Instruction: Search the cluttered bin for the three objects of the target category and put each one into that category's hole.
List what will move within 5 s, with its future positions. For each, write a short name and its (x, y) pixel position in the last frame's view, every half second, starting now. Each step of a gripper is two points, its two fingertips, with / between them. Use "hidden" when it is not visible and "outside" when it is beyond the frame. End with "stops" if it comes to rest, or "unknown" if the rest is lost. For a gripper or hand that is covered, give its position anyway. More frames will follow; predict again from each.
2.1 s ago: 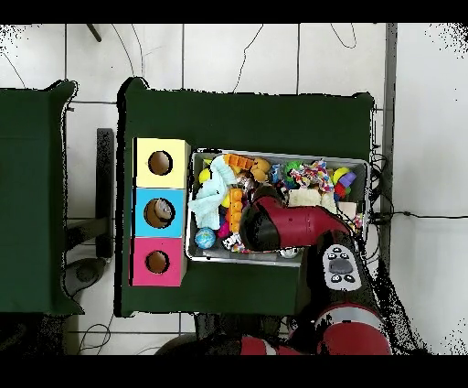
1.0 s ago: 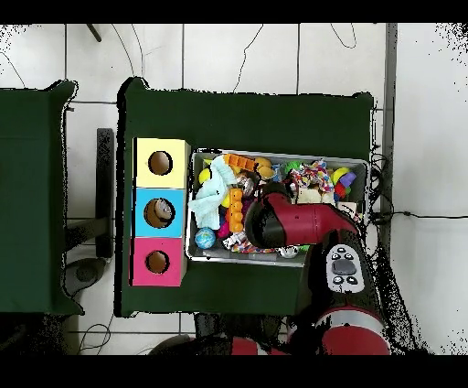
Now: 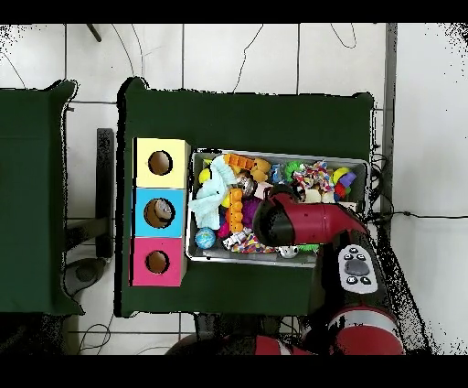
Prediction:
toy in clear and blue plastic wrapper: (276, 176) (276, 176) (276, 175) (273, 174) (270, 174) (262, 178) (257, 181) (260, 178) (265, 174) stops
orange hollow building block: (239, 162) (239, 162) (238, 161) (235, 160) (232, 159) (227, 158) stops
tan toy animal: (260, 170) (260, 170) (258, 169) (256, 170) (253, 169) (246, 169) (244, 168) (248, 168) stops
gripper: (283, 184)/(297, 181) (280, 184)/(293, 181) (279, 179)/(293, 177) (271, 175)/(285, 173) (267, 172)/(280, 170) (252, 172)/(266, 169) (253, 173)/(266, 169) (258, 173)/(272, 169) (267, 174)/(281, 171) (272, 174)/(276, 173) (274, 173)/(274, 173)

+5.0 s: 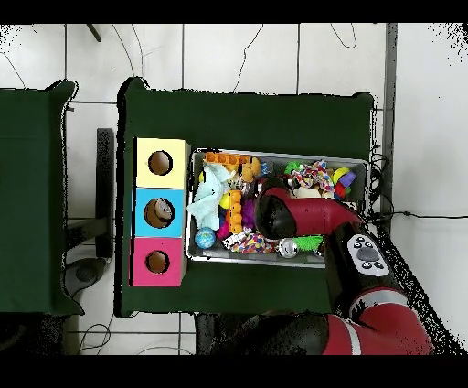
toy in clear and blue plastic wrapper: (265, 173) (265, 171) (280, 165) (259, 173) (247, 181) (243, 188) (230, 195) (220, 200) (216, 205) (206, 212) (196, 212)
gripper: (274, 173)/(274, 173) (274, 171)/(274, 171) (299, 170)/(299, 170) (286, 177)/(286, 177) (257, 183)/(257, 183) (260, 193)/(260, 193) (247, 198)/(247, 198) (236, 202)/(236, 202) (240, 209)/(240, 209) (226, 217)/(226, 217) (213, 214)/(213, 214)

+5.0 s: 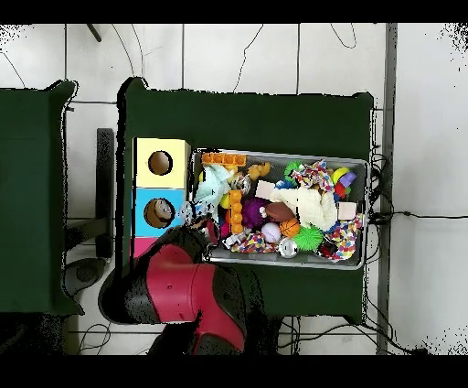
toy in clear and blue plastic wrapper: (196, 212) (190, 207) (183, 199) (177, 192) (174, 192) (178, 204) (177, 206) (174, 205) (169, 204) (166, 204) (166, 211)
gripper: (213, 214)/(213, 214) (209, 210)/(209, 210) (204, 202)/(204, 202) (196, 193)/(196, 193) (194, 194)/(194, 194) (199, 208)/(199, 208) (198, 210)/(198, 210) (196, 209)/(196, 209) (187, 207)/(187, 207) (184, 207)/(184, 207) (184, 214)/(184, 214)

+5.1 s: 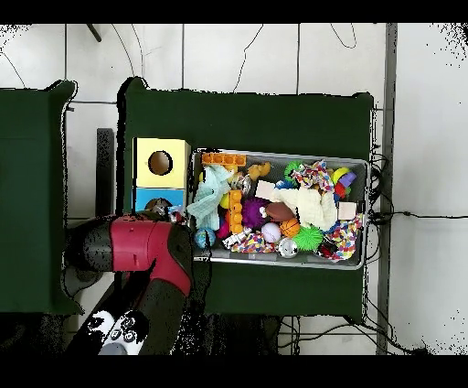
gripper: (184, 217)/(184, 217) (180, 219)/(180, 219) (178, 218)/(178, 218) (178, 218)/(178, 218) (178, 218)/(178, 218) (178, 223)/(178, 223) (178, 225)/(178, 225) (179, 225)/(179, 225) (178, 225)/(178, 225) (178, 224)/(179, 223) (176, 225)/(188, 224)

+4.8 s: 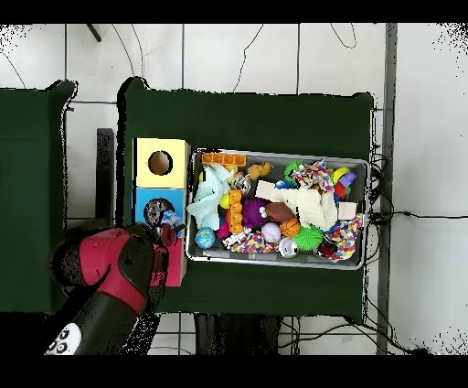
gripper: (175, 225)/(188, 224) (176, 224)/(188, 223) (180, 223)/(192, 222) (191, 222)/(204, 222) (188, 230)/(202, 230) (186, 230)/(200, 230) (200, 236)/(214, 236) (230, 241)/(245, 242) (259, 241)/(276, 245) (250, 237)/(268, 237) (204, 240)/(224, 237)

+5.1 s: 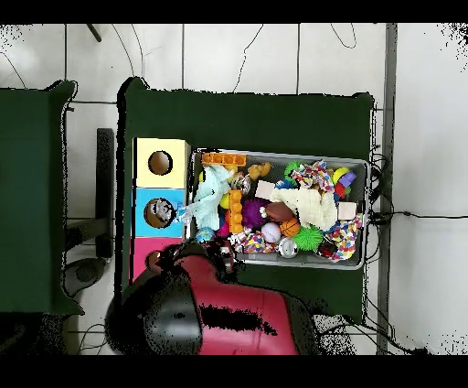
gripper: (203, 240)/(223, 237) (186, 252)/(207, 249) (204, 241)/(224, 238) (232, 219)/(250, 217) (233, 224)/(250, 222) (222, 226)/(238, 222) (216, 221)/(231, 216) (215, 206)/(231, 201) (213, 193)/(229, 187) (211, 190)/(226, 184) (213, 189)/(228, 183)

